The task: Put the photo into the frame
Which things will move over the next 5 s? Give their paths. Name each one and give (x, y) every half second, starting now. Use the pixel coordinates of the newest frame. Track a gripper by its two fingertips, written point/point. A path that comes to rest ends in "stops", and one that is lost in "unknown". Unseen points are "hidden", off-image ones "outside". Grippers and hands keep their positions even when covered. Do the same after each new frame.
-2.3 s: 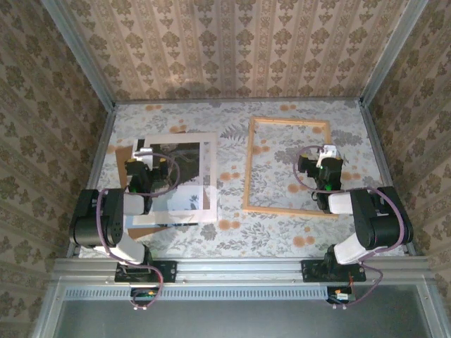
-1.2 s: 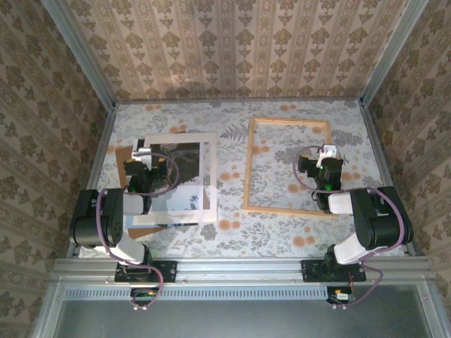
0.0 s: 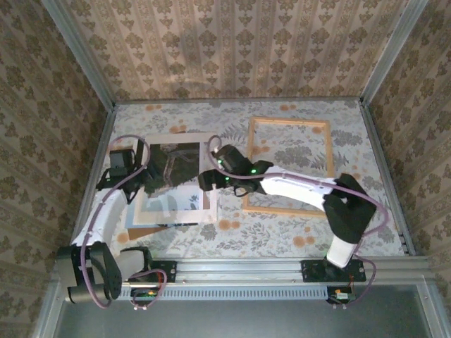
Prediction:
clear acrylic sheet: (178, 177) (178, 177) (178, 177) (180, 175) (181, 173) (181, 172) (179, 167) (180, 166) (225, 150) (282, 128) (296, 124)
robot's left gripper: (133, 182)/(154, 169) (139, 176)/(159, 165) (142, 177)/(161, 166) (143, 174)/(162, 163) (143, 173)/(160, 162) (143, 173)/(160, 162) (143, 173)/(161, 162) (143, 173)/(161, 161) (134, 151)/(152, 137) (206, 143)/(227, 143) (236, 147)/(250, 151)
robot's right gripper: (204, 180)/(224, 175) (204, 175)/(223, 175) (204, 174)/(222, 177) (206, 172)/(221, 177) (205, 168)/(217, 174) (205, 165)/(214, 169) (203, 161)/(207, 163) (207, 164)/(207, 164) (237, 144)/(237, 144) (322, 104)/(322, 104) (334, 98)/(334, 98)

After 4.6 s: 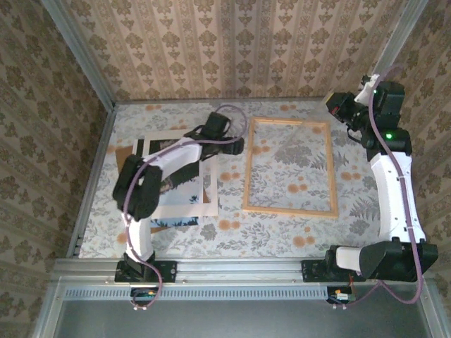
clear acrylic sheet: (294, 123) (296, 124) (299, 125) (296, 125) (283, 131) (276, 137) (260, 145) (255, 161) (256, 169) (258, 173) (259, 173)
wooden picture frame: (290, 166) (290, 166) (290, 166) (287, 166) (270, 172) (265, 175) stops
robot's left gripper: (219, 142)/(238, 145) (237, 148)/(250, 152) (239, 149)/(252, 153) (242, 148)/(252, 151) (227, 158)/(232, 159) (220, 160)/(229, 160) (194, 141)/(207, 137) (168, 144)/(183, 138) (168, 147)/(182, 141) (173, 150)/(188, 145) (181, 155)/(197, 151)
robot's right gripper: (328, 99)/(328, 99) (334, 99)/(334, 99) (334, 100)/(334, 100) (332, 101)/(332, 101) (316, 107)/(316, 107) (301, 120)/(301, 120) (279, 122)/(279, 122) (266, 140)/(266, 140) (276, 164)/(276, 164) (278, 166)/(278, 166) (280, 167)/(280, 167)

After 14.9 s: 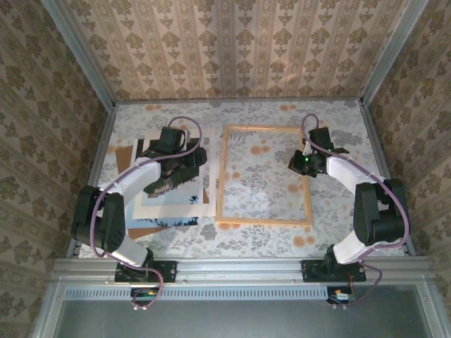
robot's left gripper: (184, 159)/(203, 156) (184, 159)/(203, 156) (185, 159)/(203, 156) (185, 159)/(203, 157) (185, 159)/(203, 157) (185, 159)/(203, 157) (185, 159)/(203, 157) (184, 159)/(203, 157) (184, 159)/(203, 157) (196, 157)/(214, 157) (179, 153)/(198, 152)
robot's right gripper: (291, 167)/(291, 167) (291, 167)/(291, 167) (292, 168)/(292, 168) (292, 168)/(292, 168) (291, 167)/(291, 167) (289, 166)/(290, 166) (286, 163)/(293, 166) (286, 164)/(297, 168) (292, 164)/(305, 169) (297, 155)/(312, 159) (259, 161)/(278, 159)

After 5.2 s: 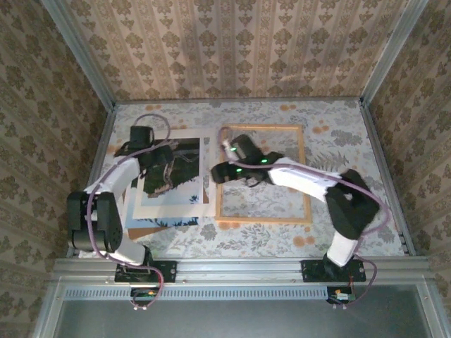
white mat border: (176, 173) (176, 173) (176, 173) (176, 173) (178, 171) (180, 170) (180, 169) (184, 172) (186, 176) stops
robot's left gripper: (149, 161)/(168, 155) (136, 176)/(154, 166) (139, 176)/(156, 166) (140, 169)/(157, 161) (138, 171)/(156, 163) (143, 169)/(159, 161) (147, 170)/(162, 162) (149, 172)/(164, 162) (147, 173)/(162, 164) (149, 175)/(166, 169) (148, 177)/(165, 171)
robot's right gripper: (215, 174)/(232, 169) (195, 180)/(211, 178) (207, 175)/(224, 174) (204, 173)/(220, 173) (202, 173)/(217, 173) (202, 172)/(216, 173) (202, 171)/(214, 172) (207, 174)/(214, 173) (210, 172)/(215, 171) (212, 172)/(221, 170) (213, 171)/(224, 170)

